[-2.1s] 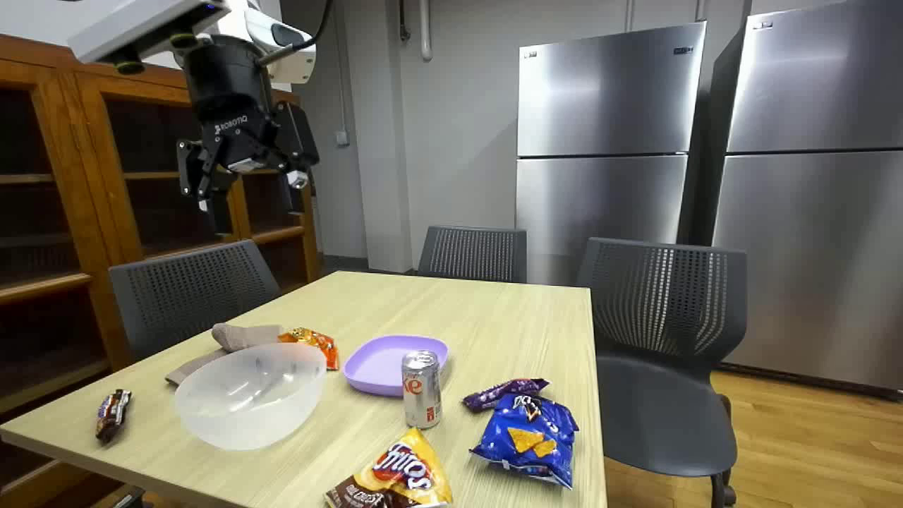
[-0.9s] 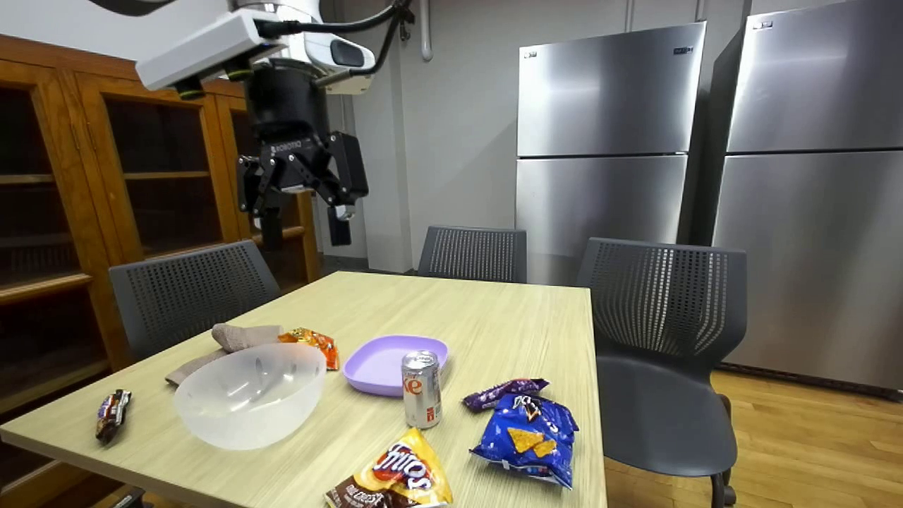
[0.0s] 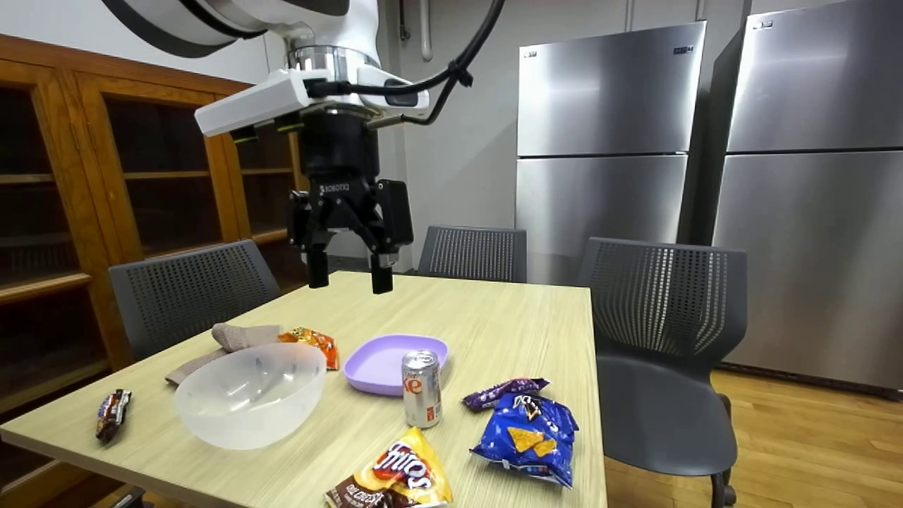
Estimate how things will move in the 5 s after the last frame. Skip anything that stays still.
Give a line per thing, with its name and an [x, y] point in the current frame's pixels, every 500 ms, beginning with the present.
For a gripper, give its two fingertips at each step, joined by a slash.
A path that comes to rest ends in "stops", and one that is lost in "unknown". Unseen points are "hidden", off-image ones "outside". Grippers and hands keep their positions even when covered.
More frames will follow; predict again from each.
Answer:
gripper: [385, 291]/[322, 288] [384, 296]/[321, 291] [378, 333]/[315, 323] [395, 365]/[335, 350] [393, 423]/[335, 401] [390, 444]/[334, 420] [390, 444]/[334, 420] [416, 442]/[361, 417] [436, 465]/[381, 436] [434, 489]/[379, 460] [423, 499]/[381, 476]

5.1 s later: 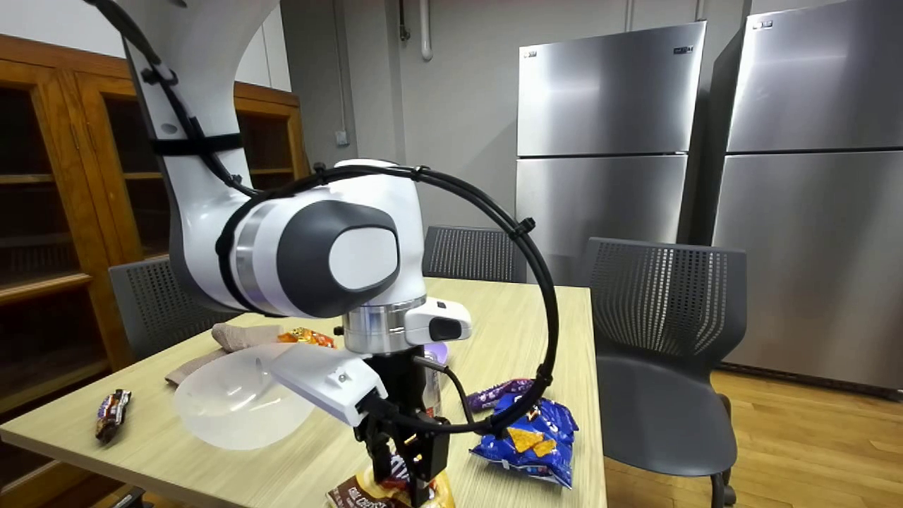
yellow and brown Fritos bag: [395, 483] [402, 480] [409, 478] [415, 472] [414, 409] [384, 352] [340, 311] [289, 312] [257, 337] [243, 367] [241, 374]
gripper: [421, 500]/[382, 479] [406, 495]/[400, 492] [410, 492]/[409, 491] [415, 460]/[414, 460] [418, 396]/[417, 396] [393, 328]/[393, 328] [347, 294]/[346, 294] [292, 291]/[292, 291] [264, 320]/[263, 320] [254, 350]/[253, 349] [252, 354]/[251, 354]

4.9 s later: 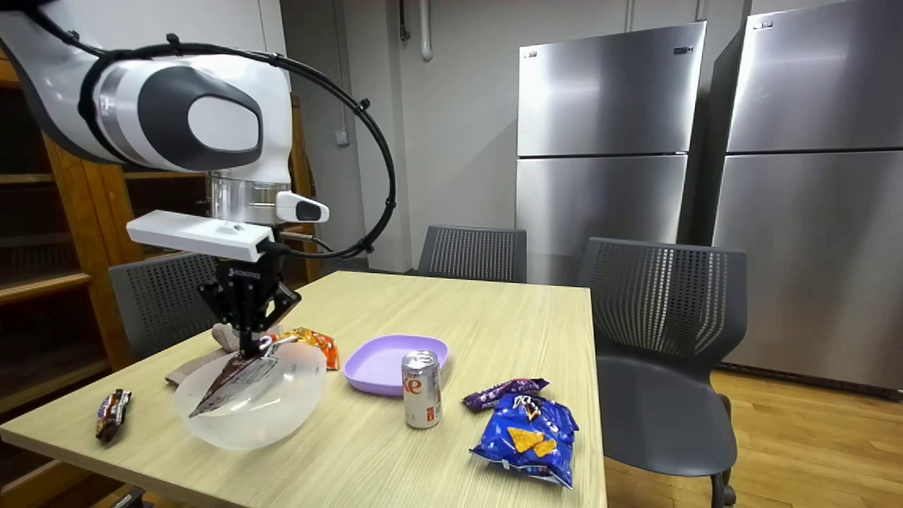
yellow and brown Fritos bag: [240, 374] [249, 373] [278, 392] stops
gripper: [252, 354]/[251, 354] [256, 353]/[256, 353] [278, 350]/[259, 348] [317, 338]/[268, 332] [371, 328]/[316, 321] [428, 335]/[373, 322] [490, 354]/[430, 337] [509, 364]/[448, 346] [513, 370]/[456, 348] [535, 383]/[481, 361] [555, 395]/[502, 376]

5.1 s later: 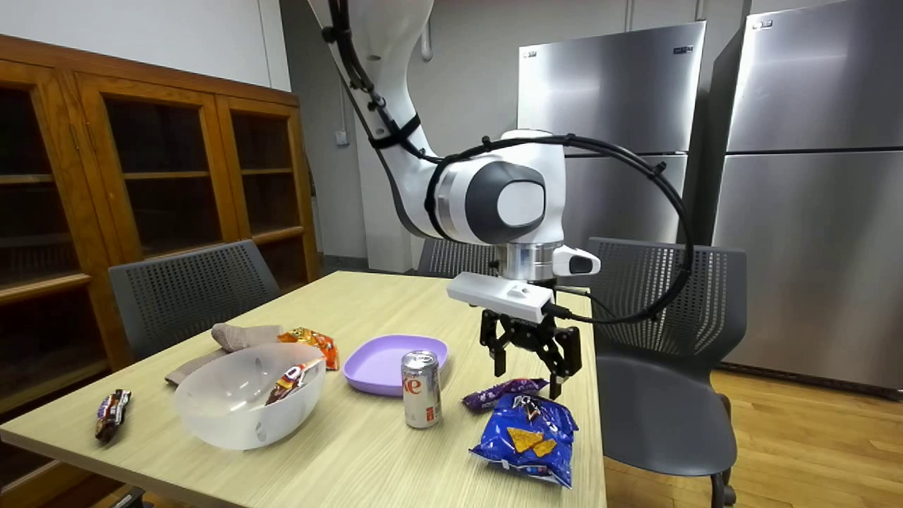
blue Doritos bag: [528, 437] [528, 437] [528, 437] [528, 438] [530, 440] [526, 438] [526, 434] [522, 402] [487, 355] [435, 308] [363, 295]
gripper: [556, 397]/[502, 378] [561, 405]/[504, 389] [569, 415]/[507, 404] [556, 421]/[495, 410] [548, 425]/[504, 417] [532, 426]/[524, 425] [531, 422]/[530, 421] [533, 385]/[532, 385] [511, 336]/[510, 336] [444, 291]/[444, 291] [371, 276]/[371, 276]

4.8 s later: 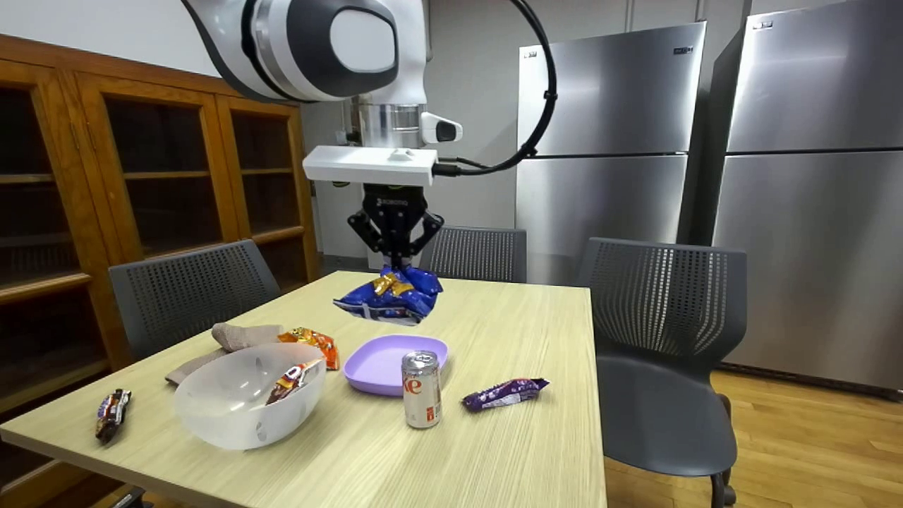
blue Doritos bag: [391, 296] [322, 294] [268, 309] [258, 326] [247, 344] [236, 361] [234, 366] [256, 385] stops
gripper: [400, 279]/[399, 279] [330, 278]/[330, 278] [282, 291]/[282, 291] [274, 309]/[274, 309] [265, 325]/[265, 325] [253, 346]/[252, 345] [253, 350]/[252, 350] [265, 348]/[249, 342] [308, 326]/[271, 309] [368, 316]/[334, 293] [389, 316]/[354, 292]

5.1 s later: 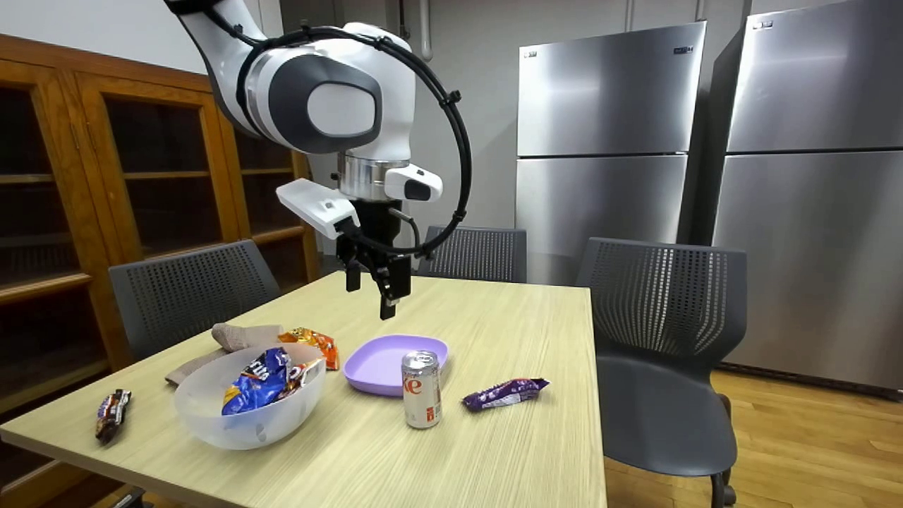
gripper: [389, 316]/[354, 292] [392, 319]/[358, 294] [438, 323]/[407, 298] [485, 335]/[452, 311] [496, 359]/[463, 334] [501, 383]/[470, 357] [504, 387]/[473, 363] [510, 382]/[477, 359] [512, 378]/[479, 356] [513, 394]/[480, 370] [510, 398]/[487, 380]

